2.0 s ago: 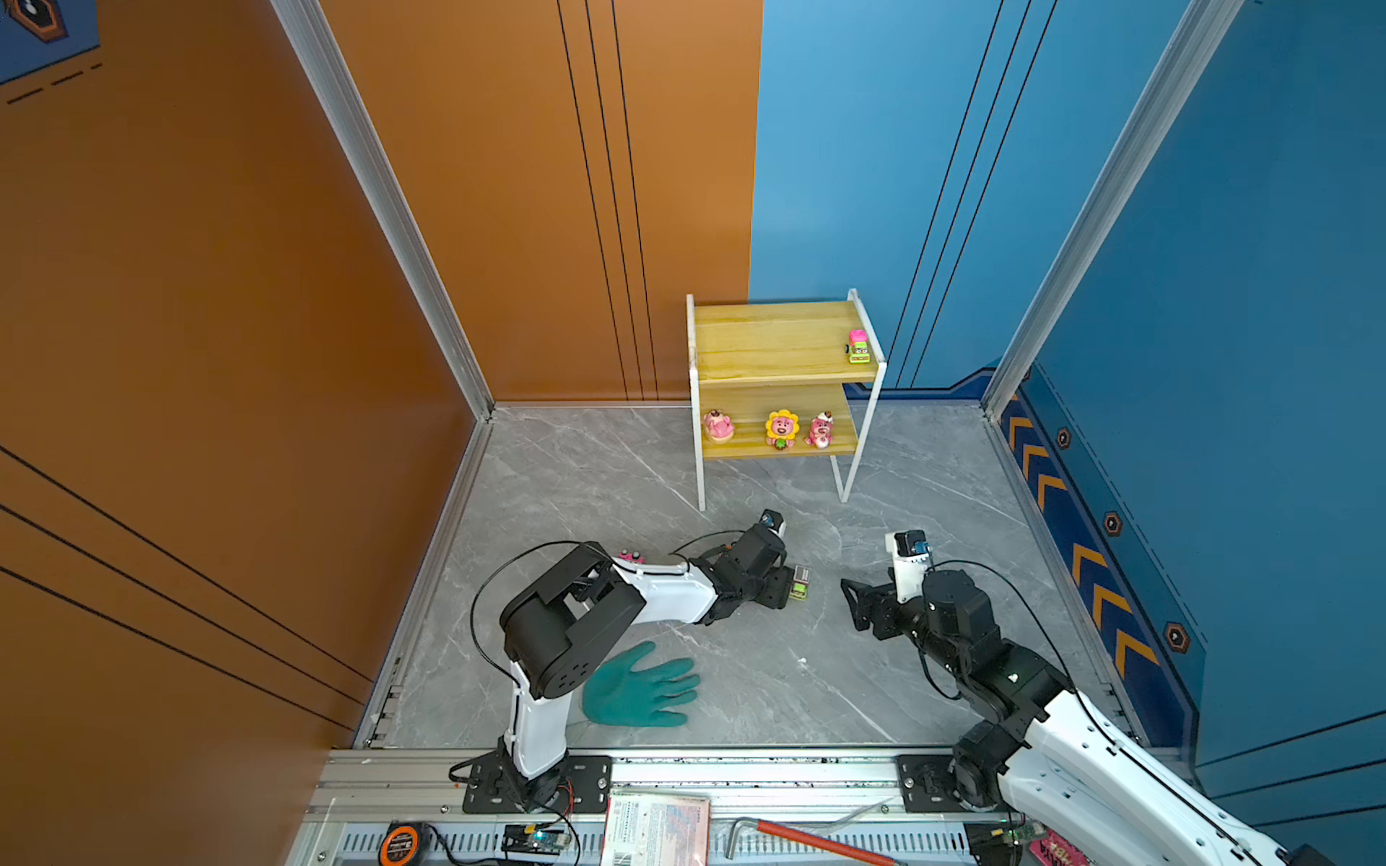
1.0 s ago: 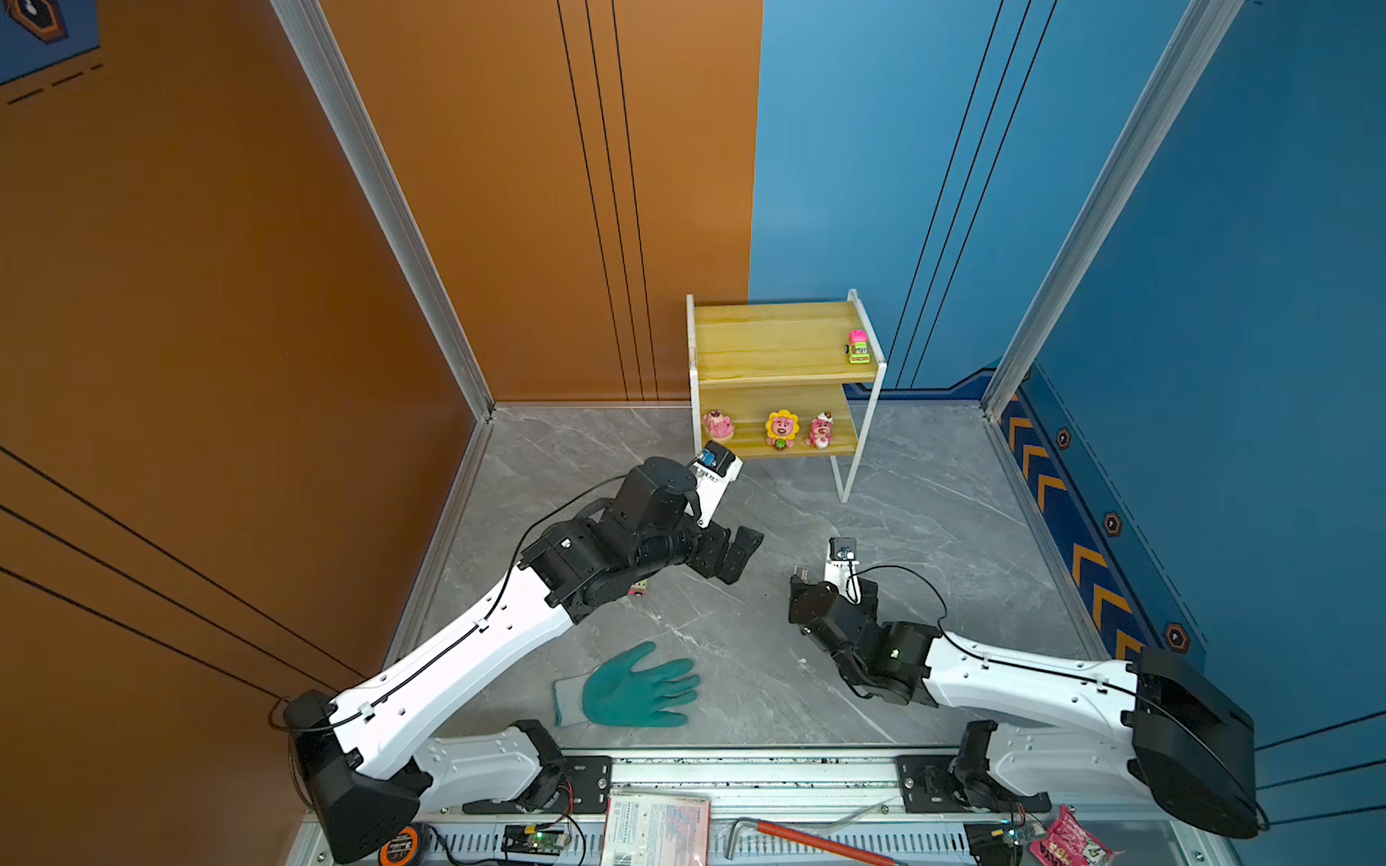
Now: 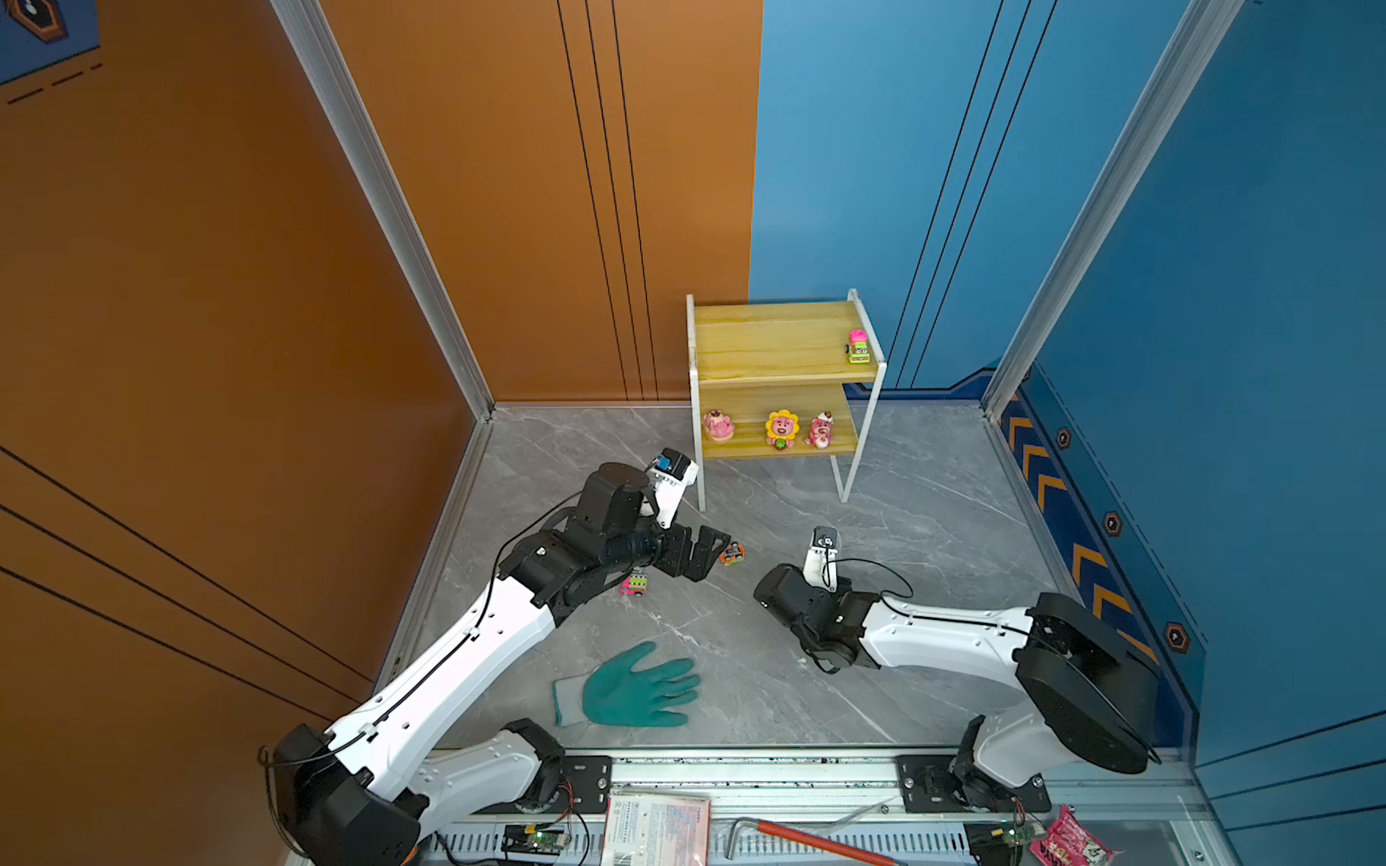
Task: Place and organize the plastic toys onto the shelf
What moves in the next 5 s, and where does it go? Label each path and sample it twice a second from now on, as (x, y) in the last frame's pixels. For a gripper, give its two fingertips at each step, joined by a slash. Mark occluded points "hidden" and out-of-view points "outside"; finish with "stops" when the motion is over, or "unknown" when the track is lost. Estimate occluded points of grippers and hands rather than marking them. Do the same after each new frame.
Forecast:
robot's right gripper: (791, 573)/(827, 578) (788, 579)/(818, 583) (792, 574)/(805, 575) (782, 559)/(796, 559) (789, 507)/(805, 504) (815, 386)/(833, 383) (825, 360)/(841, 357) (816, 347)/(832, 345) (818, 340)/(833, 338) stops

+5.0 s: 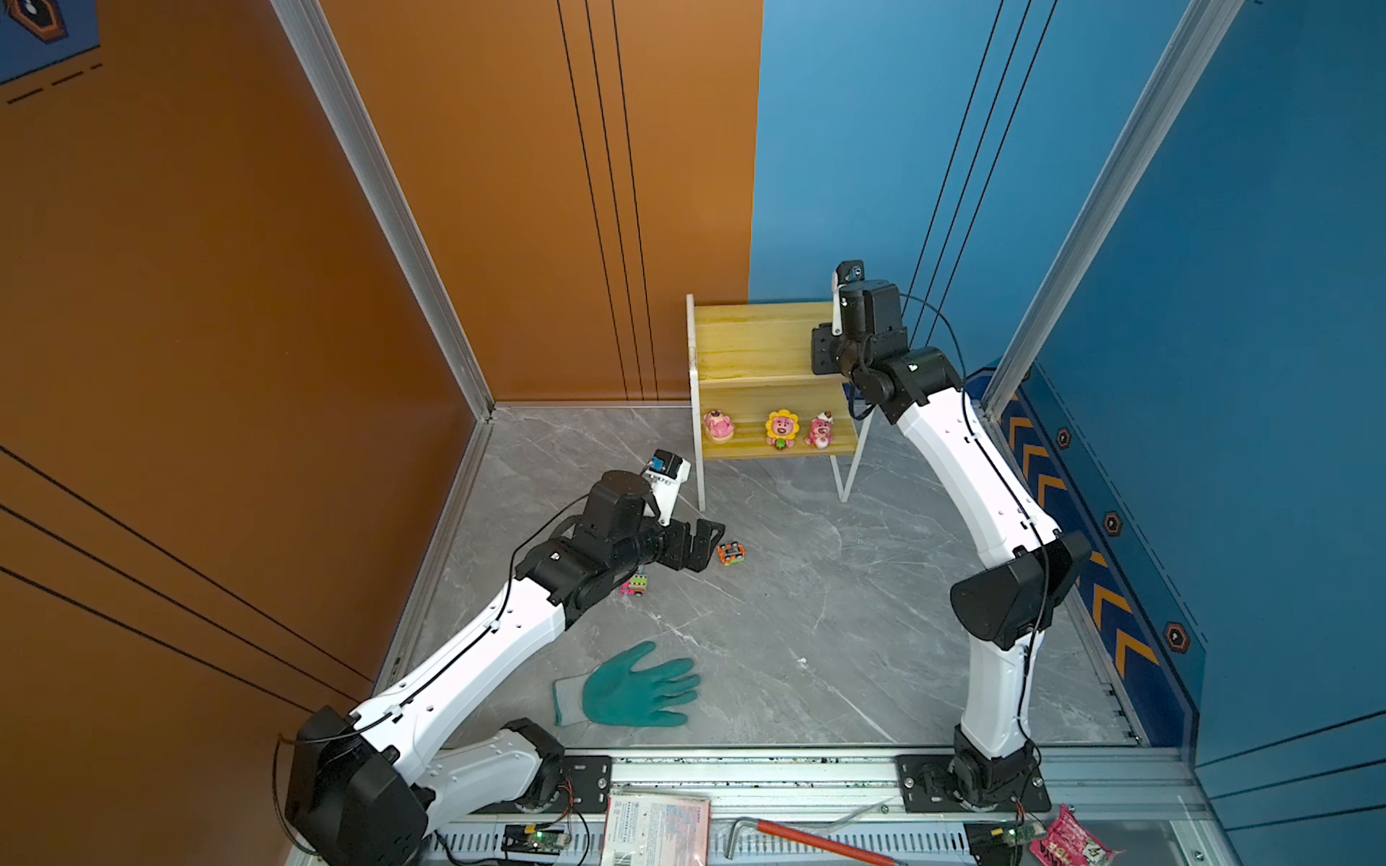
green and orange toy truck: (730, 554) (730, 554) (730, 554) (730, 554) hidden hidden hidden hidden (679, 577) (673, 581) hidden
robot's left gripper: (676, 510)/(723, 528) (671, 507)/(719, 524) (648, 498)/(698, 509) (587, 497)/(640, 491) (575, 508)/(625, 495) (584, 512)/(632, 497) stops
robot's right gripper: (822, 335)/(840, 333) (815, 306)/(858, 303) (831, 331)/(892, 321) (758, 547)/(800, 523) (721, 590)/(756, 565) (714, 558)/(746, 541) (724, 554)/(742, 545) (736, 546)/(754, 542) (752, 555)/(773, 557) (703, 570)/(734, 560) (660, 593)/(693, 561)

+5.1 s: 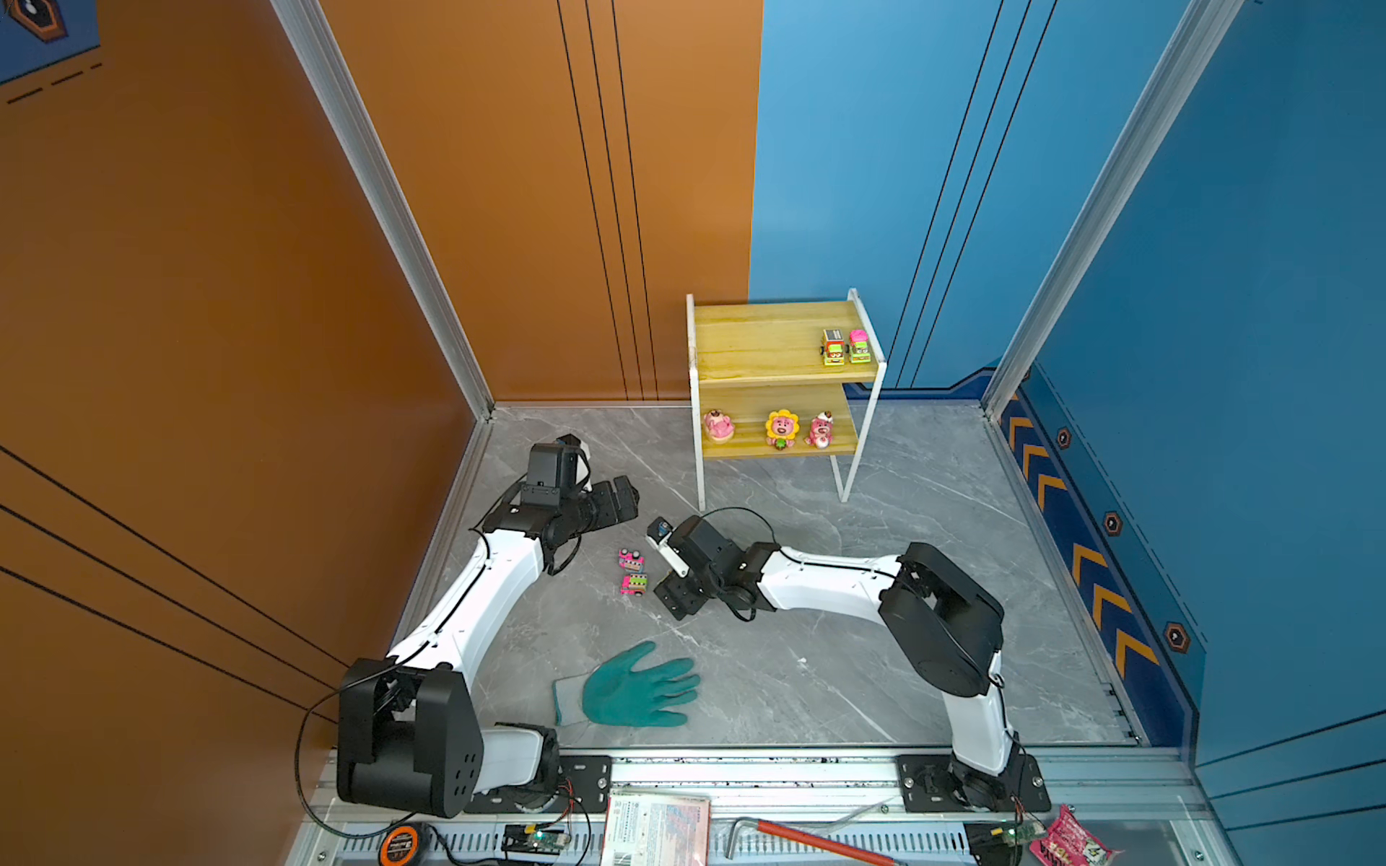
green and orange toy truck: hidden hidden hidden hidden (722, 570) (736, 582) (747, 604) stops
robot's right gripper: (659, 595)/(691, 562) (661, 596)/(686, 566) (666, 588)/(684, 567) (688, 579)/(705, 562) (727, 571)/(748, 561) (726, 587)/(748, 576) (737, 606)/(761, 594) (731, 608)/(768, 589) (749, 575)/(784, 554) (771, 617)/(799, 590) (751, 624)/(775, 596)

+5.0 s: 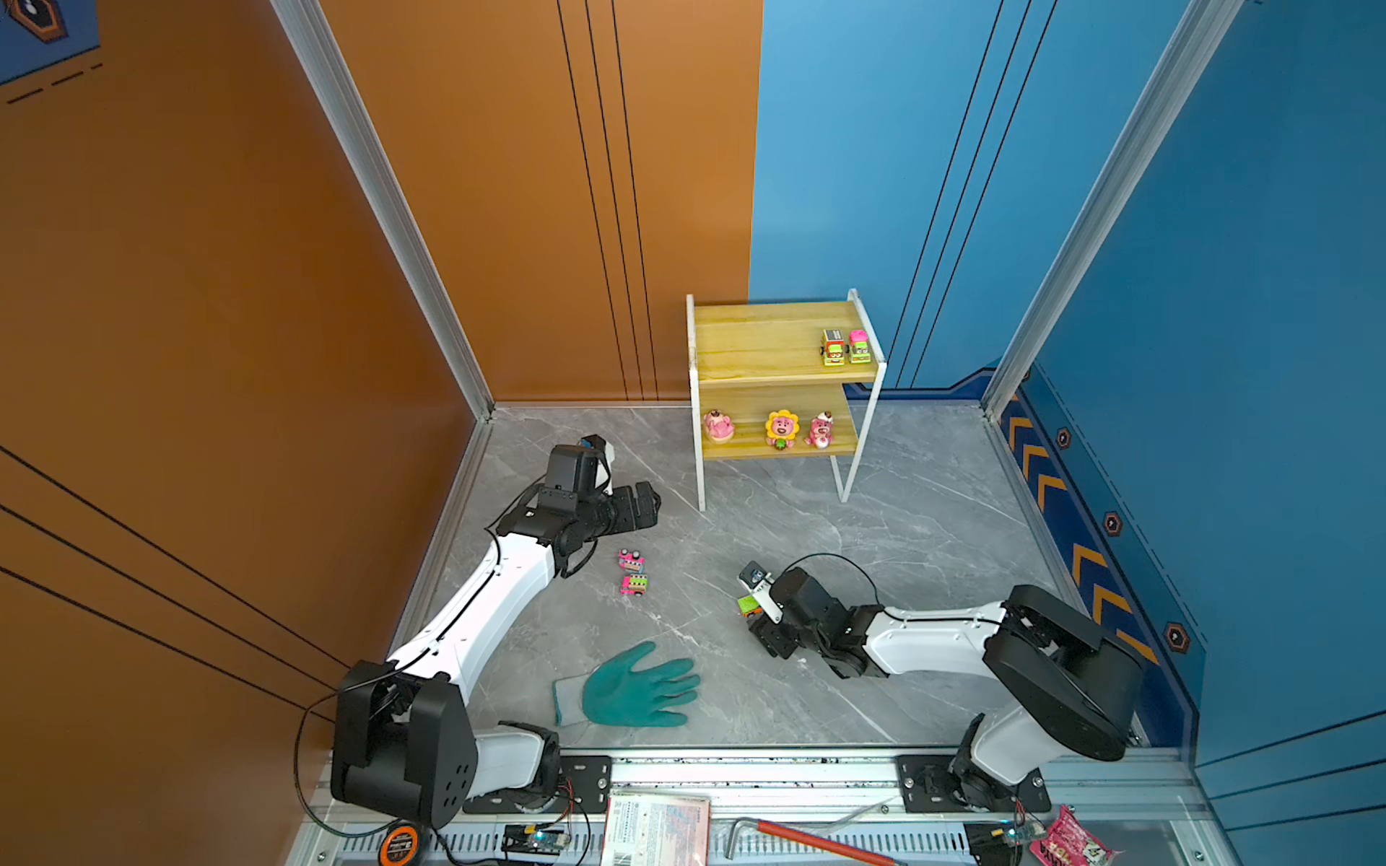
green and orange toy truck: (751, 604) (761, 598) (769, 594) (766, 590) (765, 589) (765, 587) (766, 584) (765, 582) (764, 579) (762, 563) (771, 554)
robot's left gripper: (613, 507)/(660, 498) (607, 507)/(654, 496) (605, 509)/(652, 498) (606, 511)/(652, 499) (637, 510)/(685, 507) (645, 509)/(692, 509) (645, 509)/(692, 509) (644, 509)/(691, 509) (643, 509)/(690, 508) (638, 503)/(685, 503) (627, 491)/(675, 492)
robot's right gripper: (751, 624)/(775, 596) (740, 593)/(766, 568) (735, 564)/(762, 543) (737, 545)/(767, 524) (766, 571)/(796, 551) (754, 588)/(781, 568) (753, 593)/(773, 577) (754, 591)/(770, 579) (758, 592)/(768, 584) (751, 570)/(761, 561) (761, 562)/(774, 552)

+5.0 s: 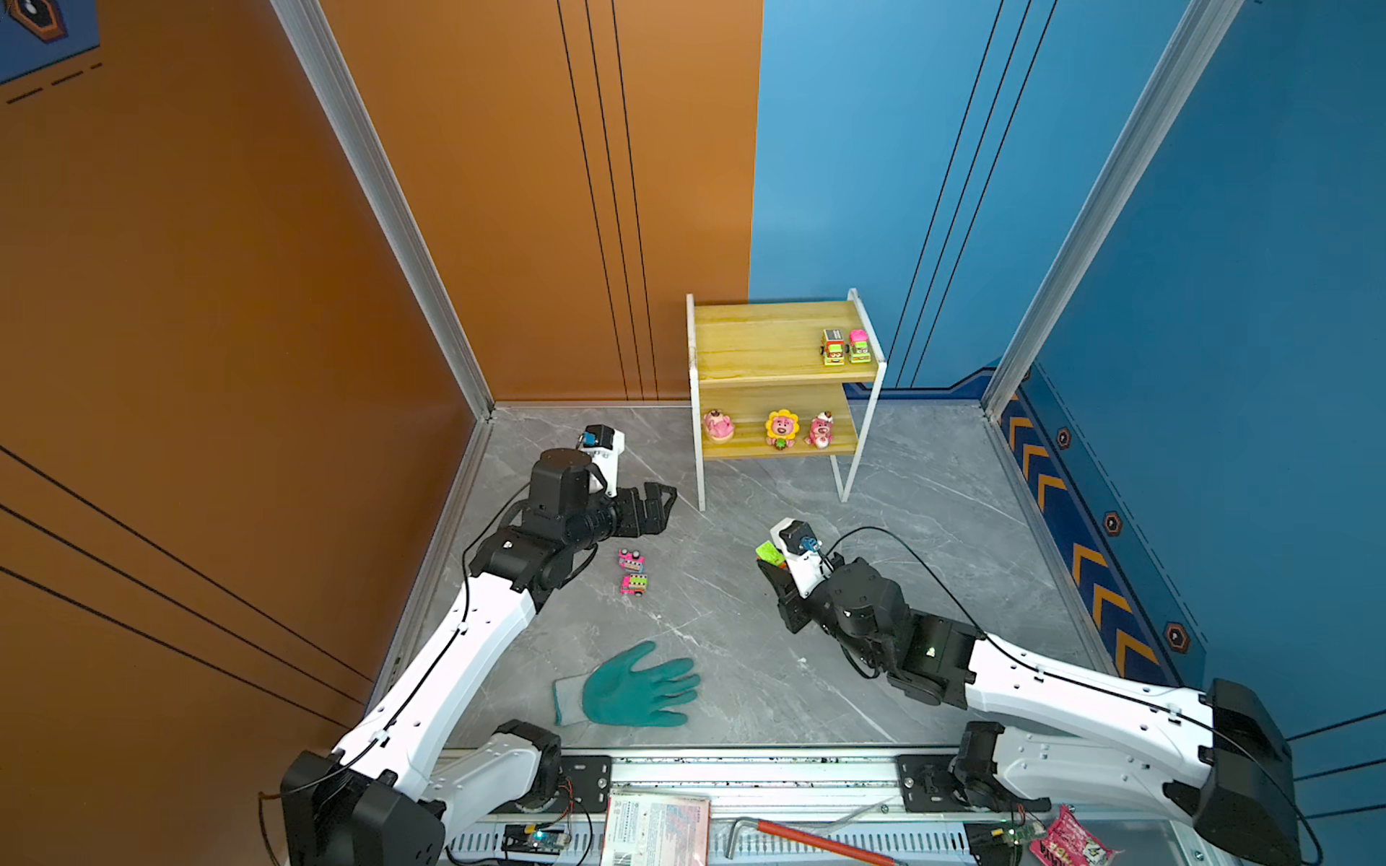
green and orange toy truck: (771, 554) (782, 467) hidden hidden hidden hidden hidden hidden hidden hidden (784, 344)
robot's left gripper: (627, 491)/(675, 492) (636, 490)/(684, 496) (650, 494)/(700, 506) (657, 504)/(708, 520) (663, 511)/(713, 528) (665, 511)/(715, 529) (665, 511)/(715, 530) (665, 511)/(715, 530) (666, 511)/(715, 530) (660, 510)/(711, 526) (597, 494)/(648, 492)
robot's right gripper: (761, 562)/(774, 552) (777, 477)/(794, 469) (773, 389)/(790, 384) (777, 352)/(794, 350) (783, 344)/(798, 342) (783, 347)/(798, 345) (786, 339)/(801, 338) (781, 342)/(803, 340) (774, 333)/(810, 330) (771, 308)/(813, 302) (734, 423)/(777, 401)

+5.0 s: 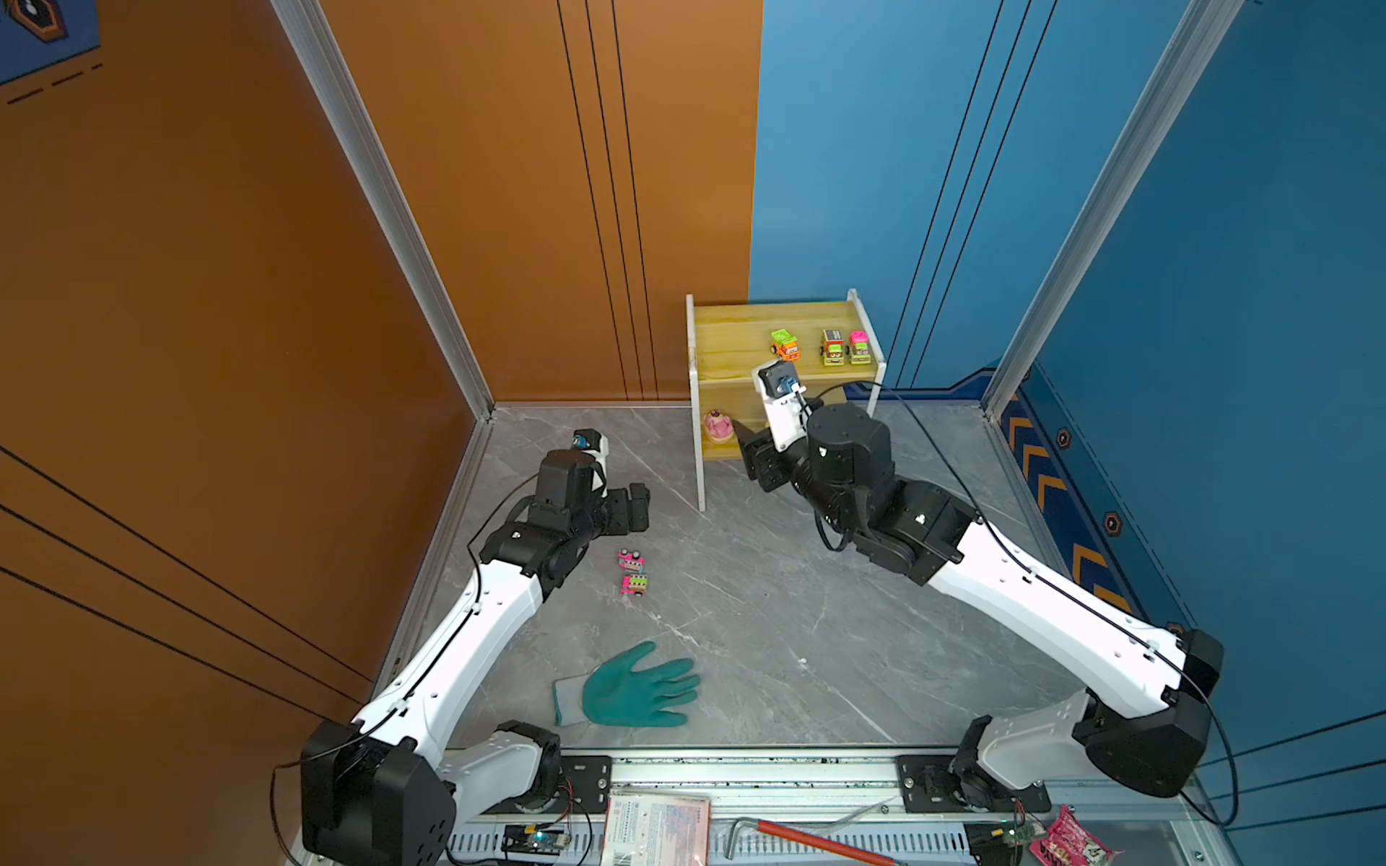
robot's left gripper: (597, 494)/(648, 492) (551, 505)/(599, 488) (558, 498)/(604, 481) (562, 500)/(607, 483) (564, 500)/(609, 483) (567, 501)/(612, 484) (570, 501)/(614, 485) stops
robot's right gripper: (734, 422)/(777, 401) (651, 602)/(676, 569) (650, 622)/(673, 596) (645, 599)/(668, 578) (652, 580)/(676, 562) (648, 560)/(673, 543) (663, 557)/(690, 541) (623, 563)/(658, 548) (624, 570)/(658, 558) (629, 567)/(654, 559) (638, 569)/(652, 563)

